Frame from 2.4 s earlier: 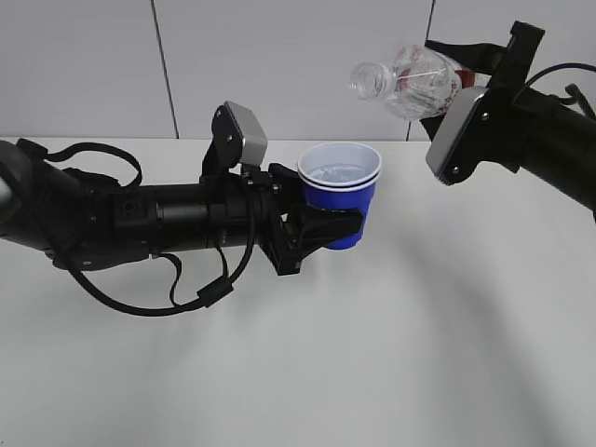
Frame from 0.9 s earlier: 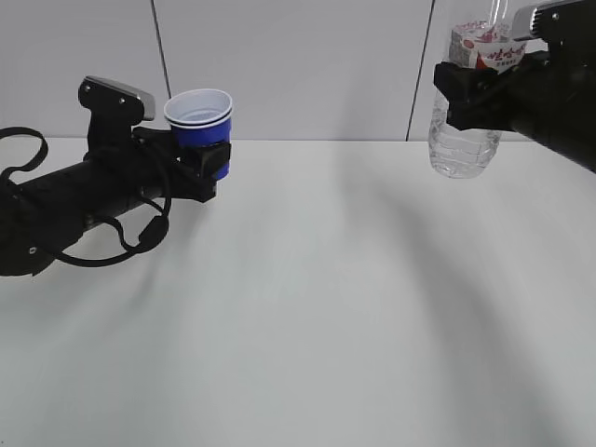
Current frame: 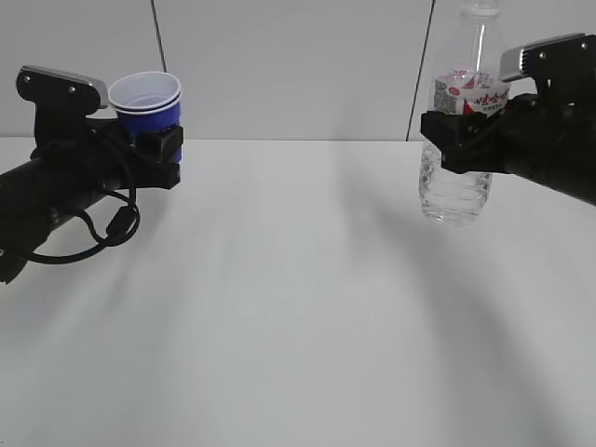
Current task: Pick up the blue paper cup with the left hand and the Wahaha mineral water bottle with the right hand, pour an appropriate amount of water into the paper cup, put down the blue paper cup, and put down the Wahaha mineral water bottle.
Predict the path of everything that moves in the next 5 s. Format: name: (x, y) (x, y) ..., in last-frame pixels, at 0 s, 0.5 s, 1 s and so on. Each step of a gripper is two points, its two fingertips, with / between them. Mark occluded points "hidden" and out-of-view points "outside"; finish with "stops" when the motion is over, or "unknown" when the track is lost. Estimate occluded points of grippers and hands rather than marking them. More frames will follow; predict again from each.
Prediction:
blue paper cup: (148, 119) (158, 153) (169, 193) (172, 202) stops
clear Wahaha water bottle: (466, 114) (465, 119) (462, 126) (461, 124) (461, 122) stops
robot's left gripper: (150, 127)/(183, 134) (160, 166)/(190, 172) (167, 202)/(196, 208) (169, 211)/(198, 217) (172, 214)/(200, 220) (171, 214)/(201, 221) (162, 215)/(200, 222) (155, 229)/(193, 238) (121, 204)/(165, 215) (51, 174)/(102, 186) outside
robot's right gripper: (427, 120)/(463, 106) (427, 125)/(463, 109) (425, 134)/(460, 118) (425, 133)/(460, 116) (424, 131)/(460, 114) stops

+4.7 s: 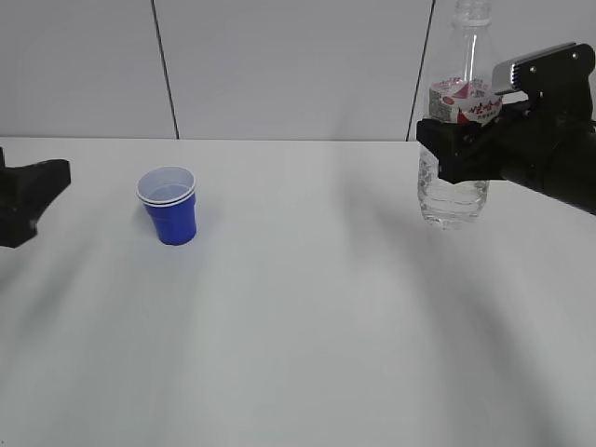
clear Wahaha water bottle: (461, 118) (461, 118) (461, 118) (461, 118) (458, 117) (429, 147) (413, 154) stops
robot's left gripper: (9, 158)/(64, 166) outside outside stops
robot's right gripper: (423, 126)/(459, 110) (423, 126)/(459, 110) (423, 126)/(459, 110) (423, 126)/(459, 109) (424, 121)/(460, 109) (398, 153)/(429, 143) (386, 152)/(416, 136) (390, 161)/(420, 148) (392, 160)/(422, 149) (383, 173)/(420, 159) (383, 183)/(421, 169)

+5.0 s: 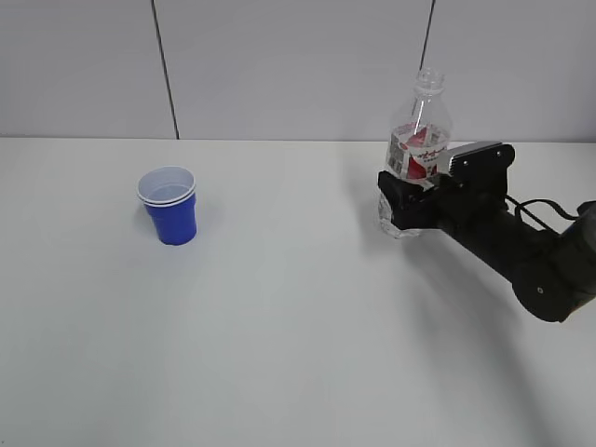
robot's right gripper: (383, 181)/(420, 167) (394, 187)/(433, 174) (400, 192)/(440, 179) (399, 193)/(440, 178) (402, 204)/(444, 188) (412, 213)/(456, 197) (437, 220)/(485, 203) (488, 178)/(545, 156) outside outside outside

